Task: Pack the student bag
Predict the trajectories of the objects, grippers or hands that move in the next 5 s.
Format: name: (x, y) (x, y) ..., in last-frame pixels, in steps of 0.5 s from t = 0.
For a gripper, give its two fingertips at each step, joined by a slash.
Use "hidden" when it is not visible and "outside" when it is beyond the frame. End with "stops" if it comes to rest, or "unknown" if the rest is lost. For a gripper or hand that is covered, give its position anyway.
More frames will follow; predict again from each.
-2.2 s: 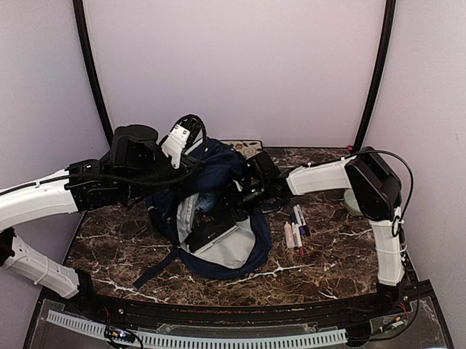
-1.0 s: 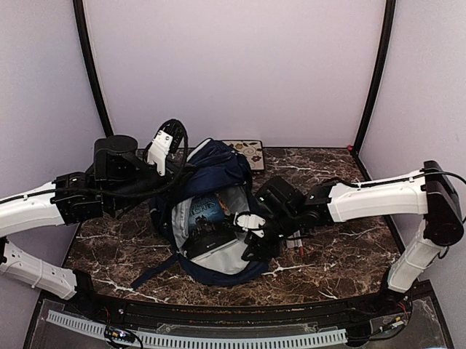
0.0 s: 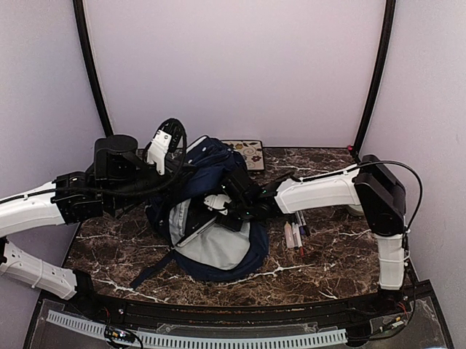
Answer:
navy blue backpack: (207, 211) (207, 210) (228, 220) (240, 228) (238, 228) (237, 229) (237, 229) (237, 230) (232, 228) (219, 223) (215, 220)
dark blue book: (198, 212) (198, 210) hidden hidden hidden (233, 217) hidden hidden hidden hidden hidden
pale pink highlighter: (289, 235) (289, 235) hidden hidden hidden hidden hidden hidden hidden hidden (287, 223)
robot's left gripper: (195, 169)/(196, 169) (197, 171)/(198, 171) (232, 187)/(233, 188) (245, 205)/(246, 206) (226, 186)/(227, 186) (225, 188)/(226, 188) (215, 189)/(235, 203) (157, 204)/(179, 204) (162, 233)/(178, 227) (156, 228)/(171, 223) (194, 234)/(205, 248)
robot's right gripper: (218, 221)/(224, 206) (229, 238)/(233, 220) (263, 256)/(261, 234) (286, 255)/(286, 239) (258, 231)/(258, 222) (264, 228)/(264, 215) (306, 214)/(305, 200) (298, 204)/(301, 195) (281, 218)/(287, 212) (243, 198)/(250, 193) (266, 175)/(273, 167)

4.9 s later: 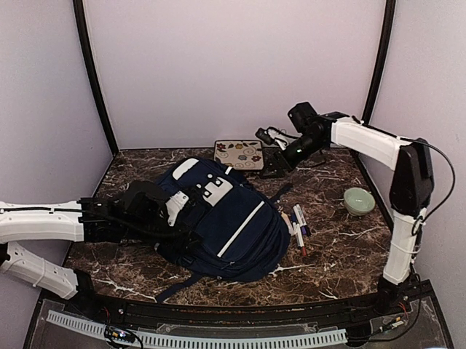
navy blue backpack: (216, 220) (213, 220) (211, 215) (211, 211) (210, 209) (209, 205) (208, 201) (208, 201) (207, 200) (207, 201) (209, 204)
robot's left gripper: (188, 229)/(201, 240) (198, 263)/(201, 281) (207, 266)/(209, 286) (216, 259)/(219, 276) (225, 255)/(226, 261) (236, 243)/(237, 243) (241, 234)/(241, 235) (242, 231)/(242, 231) (243, 229)/(243, 229) (242, 228)/(242, 229) (231, 241)/(232, 241)
robot's right gripper: (260, 178)/(268, 171) (279, 243)/(280, 228) (271, 243)/(273, 231) (273, 220)/(276, 207) (279, 217)/(289, 197) (272, 237)/(274, 231) (259, 240)/(261, 232) (248, 245)/(252, 235) (245, 238)/(251, 230) (251, 233)/(252, 232) (278, 239)/(278, 237)

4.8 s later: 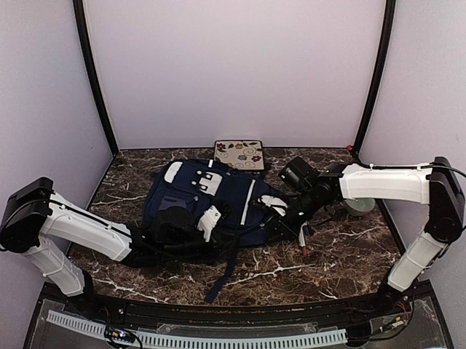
robot's left gripper: (236, 238)/(236, 238) (221, 242)/(221, 243) (200, 241)/(204, 245) (242, 222)/(252, 237) (259, 233)/(265, 244) (263, 238)/(264, 238) (264, 230)/(265, 230) stops
robot's right gripper: (268, 240)/(268, 239) (286, 236)/(286, 235) (281, 235)/(281, 234) (284, 238)/(284, 238) (284, 240)/(284, 240) (296, 219)/(302, 200) (285, 217)/(286, 205) (273, 230)/(275, 216) (270, 226)/(272, 215) (271, 221)/(273, 217) (276, 221)/(277, 218)

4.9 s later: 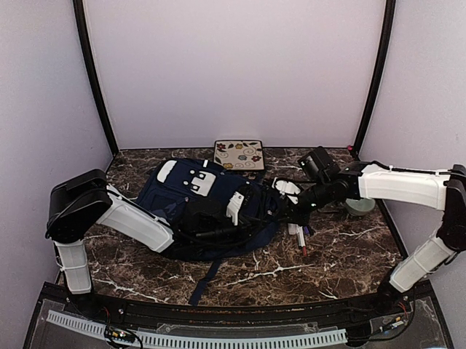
navy blue backpack: (206, 209) (202, 214) (198, 218) stops
robot's left gripper: (265, 225)/(266, 225) (253, 236)/(253, 237) (230, 257)/(231, 258) (217, 261)/(224, 268) (240, 249)/(249, 260) (244, 254)/(244, 255) (243, 244)/(243, 244) (243, 241)/(244, 241) (246, 242)/(246, 243) (245, 239)/(245, 239) (247, 238)/(247, 239)
robot's right gripper: (275, 219)/(277, 215) (277, 224)/(278, 222) (279, 219)/(279, 218) (280, 221)/(281, 218) (264, 239)/(265, 234) (263, 239)/(265, 234) (266, 250)/(268, 247) (267, 232)/(269, 223) (255, 237)/(258, 229) (255, 239)/(259, 232) (253, 240)/(257, 235)

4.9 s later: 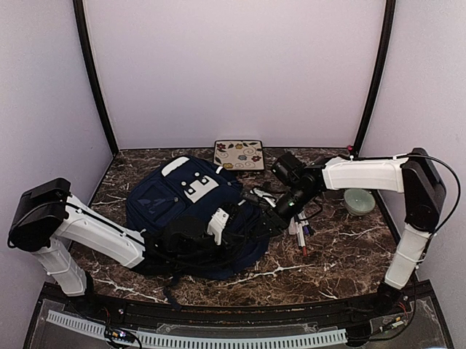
navy blue backpack: (195, 218) (194, 219) (193, 221) (191, 224) (189, 226) (188, 227) (188, 228) (188, 229) (187, 230) (186, 228) (184, 225)
robot's left gripper: (246, 238)/(247, 238) (246, 240)/(247, 240) (226, 243)/(227, 244) (196, 254)/(201, 258) (207, 235)/(219, 247) (234, 232)/(247, 243) (241, 227)/(255, 234) (237, 232)/(247, 237) (236, 235)/(236, 235) (227, 239)/(227, 239) (229, 236)/(229, 236)
robot's right gripper: (253, 240)/(257, 234) (256, 238)/(256, 237) (269, 230)/(270, 229) (266, 225)/(266, 224) (252, 232)/(252, 231) (251, 231)/(251, 230) (252, 232)/(253, 231) (253, 233)/(253, 232) (257, 229)/(257, 228) (248, 217)/(249, 216) (256, 204)/(260, 200)

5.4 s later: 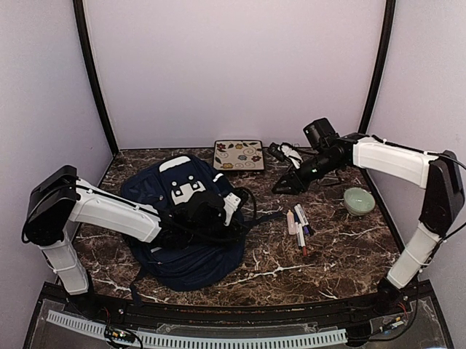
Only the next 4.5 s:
pale pink highlighter: (291, 222) (291, 222) (291, 222) (291, 222) (289, 224) (285, 227) (285, 225) (286, 213) (286, 208) (284, 203)
robot's left gripper: (238, 224)/(248, 231) (191, 184)/(219, 197) (152, 170)/(183, 184) (156, 200)/(180, 207) (165, 208)/(188, 215) (170, 212)/(193, 220) (174, 215)/(195, 225) (191, 222)/(209, 237) (193, 232)/(207, 252) (195, 225)/(196, 227)
robot's right gripper: (273, 191)/(277, 185) (296, 169)/(308, 153) (308, 196)/(317, 185) (294, 219)/(299, 213) (284, 226)/(289, 218) (281, 233)/(287, 222) (284, 228)/(287, 223) (285, 215)/(288, 210) (284, 210)/(287, 206) (283, 209)/(286, 205)

